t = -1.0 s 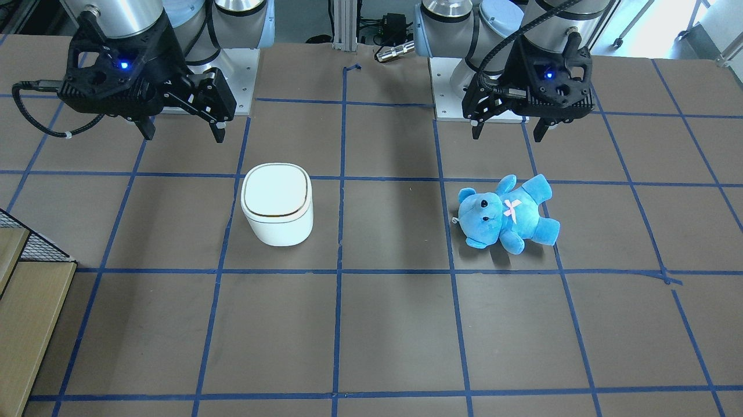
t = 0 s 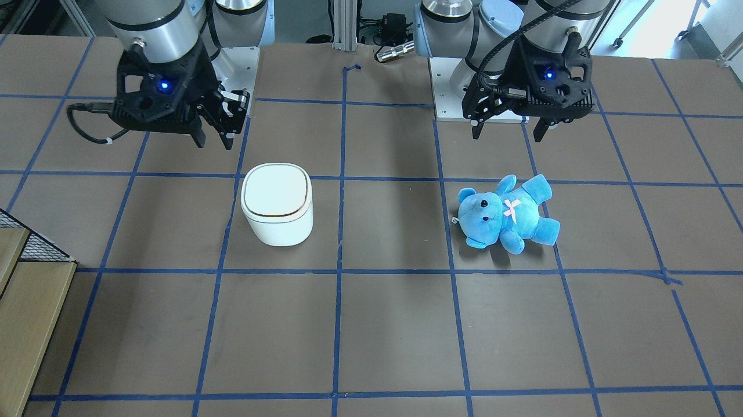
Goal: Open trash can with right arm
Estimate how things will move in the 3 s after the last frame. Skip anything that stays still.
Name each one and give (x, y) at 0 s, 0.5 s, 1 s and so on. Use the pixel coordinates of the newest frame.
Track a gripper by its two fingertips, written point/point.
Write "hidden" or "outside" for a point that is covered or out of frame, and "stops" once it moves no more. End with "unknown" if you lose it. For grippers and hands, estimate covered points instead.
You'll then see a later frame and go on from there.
white trash can lid: (276, 189) (276, 189) (276, 189) (276, 190) (279, 187) (284, 181) (288, 176)
robot's right gripper: (232, 144)/(200, 142) (255, 169)/(255, 169) (263, 187)/(263, 187) (264, 188)/(264, 188) (260, 182)/(258, 182) (235, 162)/(182, 159) (204, 157)/(142, 152)

